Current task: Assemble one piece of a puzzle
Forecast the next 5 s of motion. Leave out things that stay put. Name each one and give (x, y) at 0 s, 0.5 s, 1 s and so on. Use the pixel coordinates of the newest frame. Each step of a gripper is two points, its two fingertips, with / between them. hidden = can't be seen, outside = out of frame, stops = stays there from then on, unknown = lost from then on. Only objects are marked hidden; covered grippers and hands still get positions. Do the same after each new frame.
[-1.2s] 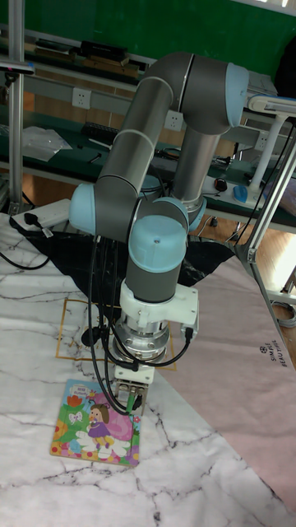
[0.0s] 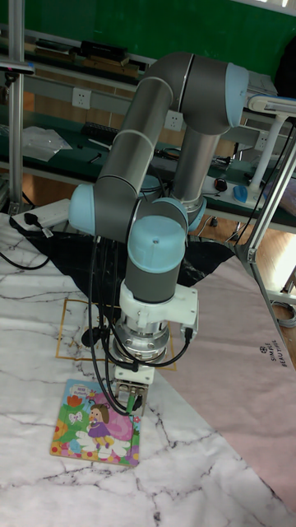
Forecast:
robot gripper: (129, 401)/(129, 396) (128, 401)/(129, 396) (128, 402)/(129, 397) (128, 402)/(129, 397) (128, 403)/(129, 398) (128, 404)/(129, 399) (126, 400)/(127, 395) (124, 397)/(125, 392) (123, 395)/(124, 390) (122, 394)/(123, 389) (121, 393)/(122, 387)

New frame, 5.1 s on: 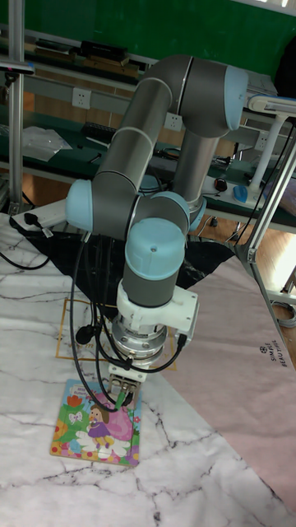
robot gripper: (121, 392)/(122, 387) (121, 394)/(123, 389) (122, 397)/(124, 391) (123, 397)/(124, 392) (123, 395)/(124, 389) (123, 395)/(125, 389) (123, 392)/(124, 387) (121, 388)/(123, 383) (120, 384)/(122, 379) (109, 394)/(113, 391) (98, 403)/(104, 403)

